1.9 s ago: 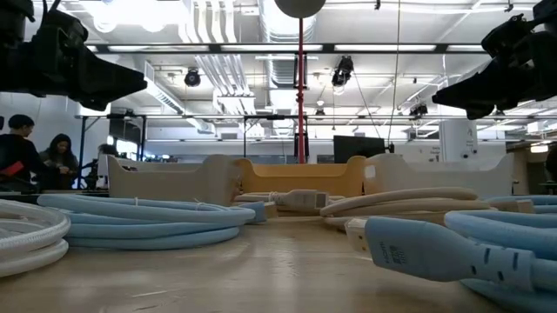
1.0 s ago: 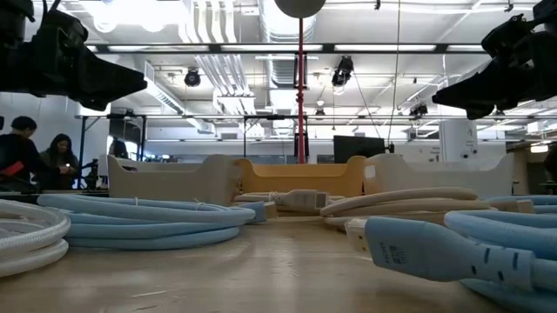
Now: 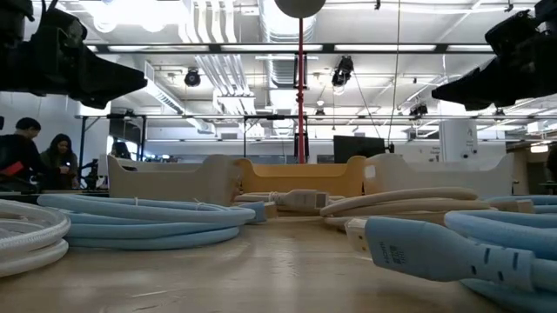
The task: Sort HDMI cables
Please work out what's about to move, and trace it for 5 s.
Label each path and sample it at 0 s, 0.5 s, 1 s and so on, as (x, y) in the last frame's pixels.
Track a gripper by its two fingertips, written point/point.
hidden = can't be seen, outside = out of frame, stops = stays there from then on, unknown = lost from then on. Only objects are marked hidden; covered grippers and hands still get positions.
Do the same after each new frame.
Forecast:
beige coiled HDMI cable: (44, 215) (44, 215) (44, 215) (44, 215) (44, 215) (44, 215) (60, 182) (110, 117) (178, 128) (187, 163) (183, 165)
blue coiled HDMI cable: (150, 223) (150, 223) (150, 223) (150, 223) (150, 223) (150, 223) (166, 222) (198, 221) stops
robot's left gripper: (146, 92)/(142, 88) (146, 90)/(143, 81) (138, 69)/(131, 58) (113, 108)/(98, 94) (45, 162)/(17, 151) (21, 214)/outside (44, 195)/(40, 195) (160, 80)/(160, 80) (169, 108)/(170, 110) (176, 143)/(178, 147) (173, 133)/(178, 142)
robot's right gripper: (436, 94)/(433, 96) (435, 31)/(432, 36) (417, 26)/(413, 34) (357, 66)/(355, 75) (318, 102)/(319, 106) (315, 104)/(316, 108) stops

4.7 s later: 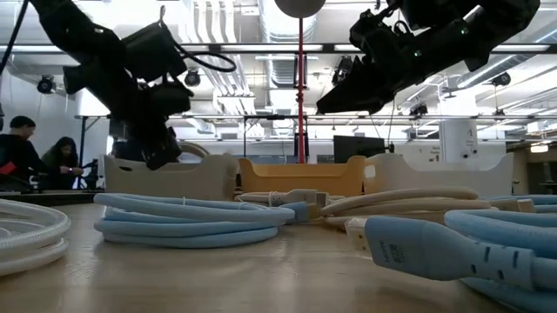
beige coiled HDMI cable: (290, 203) (290, 203) (290, 203) (290, 203) (290, 203) (288, 203) (281, 204) (275, 204) (275, 201) (258, 186) (254, 182)
blue coiled HDMI cable: (198, 221) (198, 221) (198, 221) (198, 221) (198, 221) (197, 221) (189, 221) (180, 221) (174, 223) (165, 226) (164, 226)
robot's left gripper: (170, 140)/(173, 146) (176, 127)/(183, 138) (176, 139)/(182, 151) (184, 127)/(190, 138) (218, 127)/(223, 127) (222, 127)/(220, 125) (218, 130)/(216, 127) (211, 141)/(207, 137) (217, 107)/(197, 97) (227, 143)/(206, 139) (230, 170)/(211, 177)
robot's right gripper: (316, 108)/(318, 111) (316, 106)/(318, 111) (316, 106)/(318, 112) (316, 105)/(318, 112) (318, 113)/(319, 123) (309, 160)/(304, 170) (299, 224)/(297, 222) (293, 212)/(292, 211) (292, 206)/(290, 205) (282, 187)/(280, 187) (276, 175)/(275, 176)

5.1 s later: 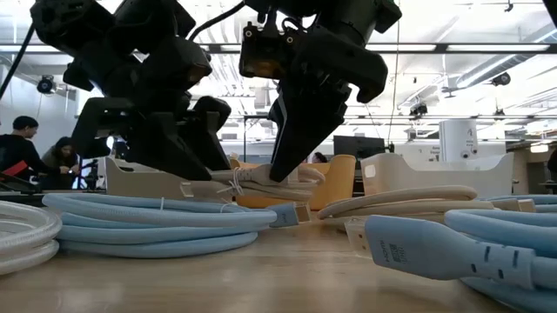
beige coiled HDMI cable: (254, 183) (251, 181) (245, 175) (248, 162) (225, 125) (203, 87) (185, 127) (182, 154) (181, 159) stops
robot's left gripper: (228, 170)/(209, 178) (217, 165)/(196, 180) (225, 165)/(210, 178) (217, 165)/(213, 169) (206, 109)/(203, 110) (182, 56)/(180, 55) (168, 117)/(167, 116) (160, 151)/(159, 150) (165, 155)/(164, 155) (167, 152)/(164, 155) (174, 140)/(172, 145)
robot's right gripper: (276, 175)/(274, 175) (277, 174)/(275, 175) (270, 167)/(268, 168) (270, 166)/(265, 167) (294, 92)/(289, 96) (324, 101)/(323, 101) (315, 99)/(314, 99) (319, 105)/(317, 105) stops

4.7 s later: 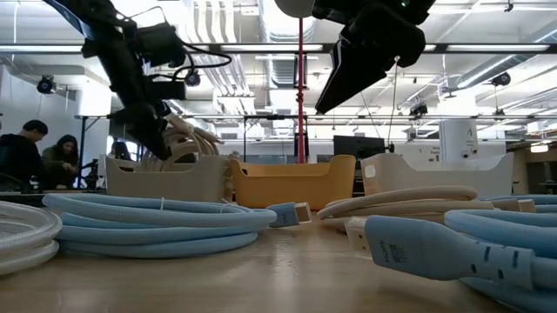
beige coiled HDMI cable: (180, 160) (185, 165) (189, 169) stops
beige coiled HDMI cable: (410, 211) (410, 211) (410, 211) (410, 212) (410, 212) (409, 208) (378, 184) (340, 156) (312, 137) (307, 140) (304, 148)
robot's left gripper: (167, 151)/(164, 155) (174, 137)/(172, 144) (188, 124)/(188, 129) (211, 89)/(208, 85) (210, 92)/(206, 87) (207, 101)/(203, 95) (223, 78)/(217, 60) (252, 111)/(254, 87) (271, 111)/(273, 85) (270, 117)/(273, 91) (271, 112)/(272, 100)
robot's right gripper: (320, 110)/(319, 109) (319, 110)/(318, 109) (317, 109)/(316, 108) (343, 124)/(334, 129) (367, 215)/(352, 207) (368, 229)/(355, 221) (351, 188)/(350, 188) (313, 127)/(313, 127) (302, 118)/(303, 117) (292, 109)/(292, 109) (293, 109)/(293, 109)

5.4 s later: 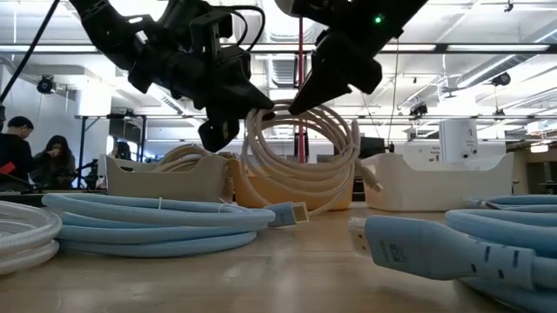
beige coiled HDMI cable: (302, 157) (296, 90) (223, 87) (198, 103) (187, 136) (183, 151) (179, 159) stops
robot's left gripper: (269, 112)/(269, 108) (258, 53)/(258, 49) (196, 49)/(196, 46) (174, 65)/(174, 63) (166, 106)/(166, 104) (153, 141)/(154, 138) (141, 153)/(146, 151) (144, 129)/(150, 126) (172, 90)/(172, 78) (184, 87)/(182, 74) (190, 63)/(183, 45)
robot's right gripper: (292, 111)/(293, 108) (302, 44)/(304, 45) (305, 42)/(307, 43) (305, 45)/(306, 46) (306, 48)/(307, 49) (306, 49)/(306, 49) (306, 49)/(307, 49) (311, 65)/(313, 66) (334, 84)/(332, 90) (421, 141)/(425, 142) (499, 182)/(505, 181)

